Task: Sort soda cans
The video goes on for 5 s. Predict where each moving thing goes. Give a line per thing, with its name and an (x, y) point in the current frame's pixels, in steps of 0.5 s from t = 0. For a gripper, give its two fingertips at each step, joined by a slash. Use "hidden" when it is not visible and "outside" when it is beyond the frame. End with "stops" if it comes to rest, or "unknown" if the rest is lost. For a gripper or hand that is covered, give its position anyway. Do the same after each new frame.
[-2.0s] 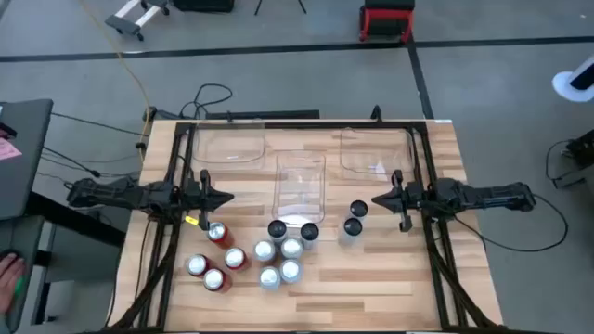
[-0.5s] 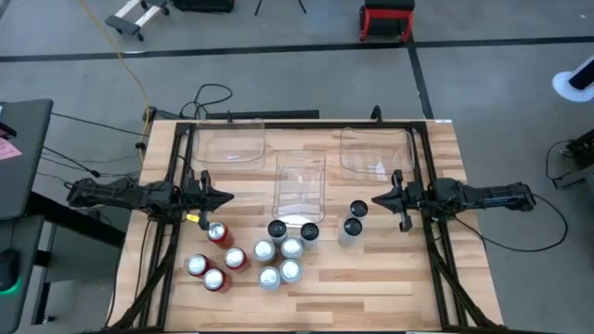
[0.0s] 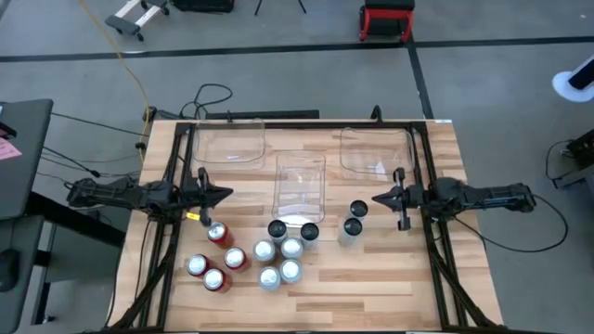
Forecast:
robot's left gripper: (233, 191)/(233, 191) (224, 170)/(224, 170) (218, 170)/(218, 171) (221, 173)/(222, 173) (225, 174)/(226, 179) (231, 190)/(231, 197) (234, 192)/(234, 199) (232, 185)/(233, 200) (234, 180)/(236, 194) (234, 180)/(237, 194) (230, 174)/(233, 189)
robot's right gripper: (372, 200)/(372, 198) (379, 173)/(379, 171) (387, 164)/(387, 163) (371, 168)/(371, 166) (363, 161)/(366, 153) (371, 170)/(376, 152) (373, 204)/(375, 186) (367, 228)/(367, 204) (360, 220)/(360, 196) (355, 226)/(353, 204) (355, 218)/(354, 202)

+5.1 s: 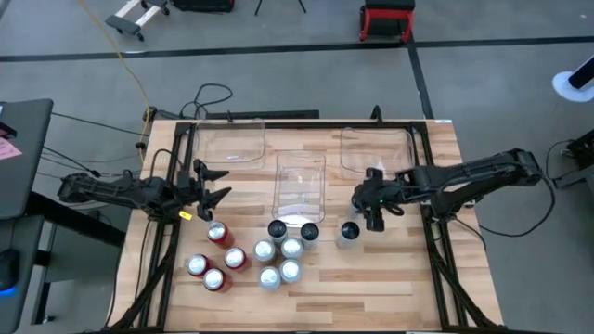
silver can with black top: (358, 206) (372, 170) (389, 149) (397, 145) stops
robot's left gripper: (228, 171)/(230, 186) (233, 163)/(237, 178) (249, 148)/(258, 161) (259, 148)/(267, 161) stops
robot's right gripper: (356, 211)/(357, 196) (370, 171)/(377, 157) (387, 142)/(400, 133) (391, 137)/(403, 132) (388, 141)/(402, 135) (385, 140)/(405, 134) (387, 131)/(405, 121) (362, 192)/(367, 173) (344, 231)/(346, 207) (344, 246)/(346, 222) (346, 243)/(349, 220)

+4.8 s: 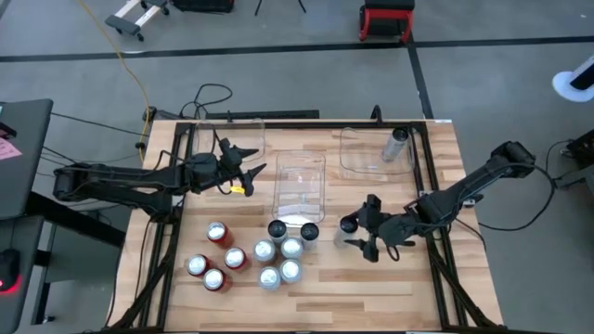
silver can with black top: (346, 232) (346, 233) (345, 234) (345, 234) (345, 234) (346, 234) (350, 227) (369, 198) (391, 163) (398, 160) (399, 162)
robot's right gripper: (346, 243)/(349, 220) (344, 244)/(346, 220) (348, 247)/(348, 223) (345, 242)/(346, 218) (345, 242)/(347, 216) (340, 244)/(342, 219) (343, 238)/(345, 222) (365, 200)/(372, 186) (393, 154)/(406, 147) (398, 153)/(412, 149) (396, 157)/(410, 152)

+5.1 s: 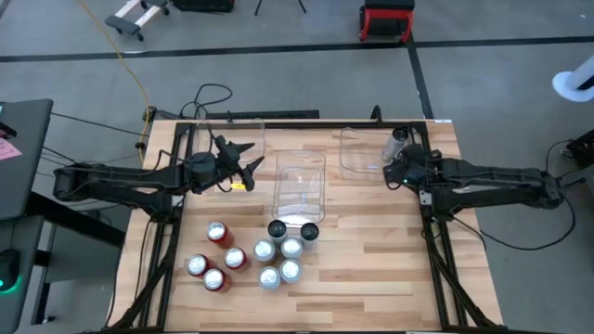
silver can with black top: (309, 236) (309, 236) (309, 236) (309, 236) (309, 236) (309, 236) (309, 236) (309, 236) (309, 236) (316, 227) (339, 196)
clear plastic bin: (300, 188) (300, 188) (300, 188) (300, 188) (300, 188) (300, 188) (300, 188) (300, 188) (300, 188) (300, 186) (300, 175)
robot's left gripper: (256, 144)/(264, 156) (256, 144)/(265, 157) (257, 145)/(265, 157) (256, 148)/(265, 161) (264, 162)/(269, 177) (271, 189)/(269, 205) (272, 186)/(270, 204) (271, 180)/(271, 197) stops
robot's right gripper: (394, 158)/(409, 153) (392, 156)/(408, 151) (389, 156)/(411, 149) (382, 147)/(402, 139) (360, 176)/(368, 157) (332, 230)/(331, 204) (314, 232)/(315, 208) (307, 245)/(306, 220) (301, 242)/(302, 221) (310, 230)/(311, 215) (333, 194)/(338, 179)

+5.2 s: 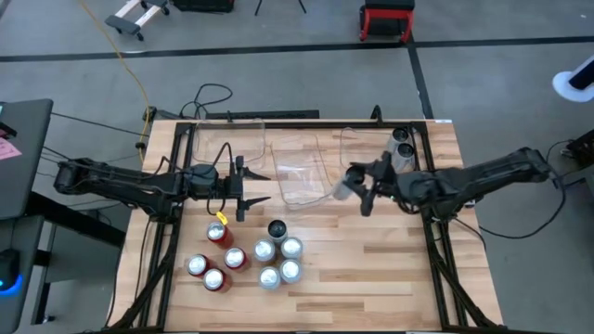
silver can with black top: (348, 184) (363, 167) (378, 149) stops
robot's left gripper: (271, 180)/(271, 197) (271, 179)/(271, 196) (271, 179)/(271, 196) (271, 178)/(272, 195) (271, 178)/(272, 195) (271, 178)/(272, 196) (270, 178)/(271, 195) (260, 192)/(259, 208) (264, 216)/(262, 227) (274, 216)/(272, 226) (275, 213)/(274, 222)
robot's right gripper: (343, 181)/(350, 167) (367, 145)/(381, 138) (371, 139)/(385, 135) (374, 136)/(387, 133) (370, 134)/(384, 131) (370, 132)/(388, 129) (358, 139)/(373, 129) (338, 180)/(343, 163) (323, 204)/(326, 185) (294, 229)/(294, 207) (285, 240)/(285, 214)

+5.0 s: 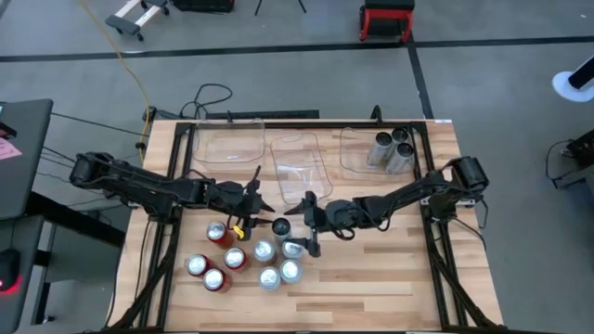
silver can with black top: (281, 231) (281, 231) (281, 231) (281, 230) (289, 224) (304, 214) (326, 200) (354, 182) (382, 165) (394, 159) (395, 156)
robot's right gripper: (285, 240)/(285, 214) (286, 241)/(287, 216) (280, 241)/(282, 217) (277, 234)/(279, 219) (285, 234)/(286, 218) (297, 223)/(302, 206) (321, 206)/(330, 191) (346, 186)/(359, 175) (372, 165)/(387, 158) (386, 157)/(399, 153) (385, 153)/(400, 150)

